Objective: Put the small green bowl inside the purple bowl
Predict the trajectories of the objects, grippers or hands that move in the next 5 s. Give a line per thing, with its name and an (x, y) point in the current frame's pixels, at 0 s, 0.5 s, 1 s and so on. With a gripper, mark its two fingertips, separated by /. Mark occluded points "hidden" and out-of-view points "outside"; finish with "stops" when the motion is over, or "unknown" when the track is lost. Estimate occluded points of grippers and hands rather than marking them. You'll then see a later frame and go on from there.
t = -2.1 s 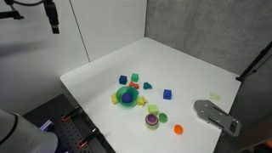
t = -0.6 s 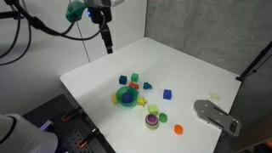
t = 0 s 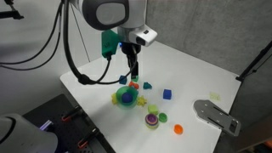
gripper: (133, 78)/(130, 65) (136, 83)/(133, 70) (150, 96)/(149, 83) (159, 109)/(158, 95) (164, 120)/(163, 106) (166, 128)/(166, 115) (166, 130)/(165, 118) (165, 130)/(164, 120) (167, 124)/(167, 122) (171, 122)/(171, 121) (165, 120)/(165, 119)

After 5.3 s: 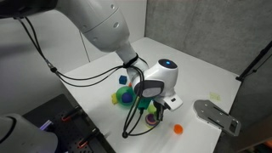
small green bowl: (158, 115) (154, 116) (151, 117) stops
gripper: (158, 120)/(158, 118) (153, 119)/(153, 118) (152, 119)/(152, 118) (153, 121)/(153, 114) (153, 117)/(153, 103) (150, 111)/(149, 98) (150, 111)/(149, 99) (152, 117)/(150, 104) (154, 120)/(152, 106) (155, 112)/(152, 100) (149, 99)/(145, 88)

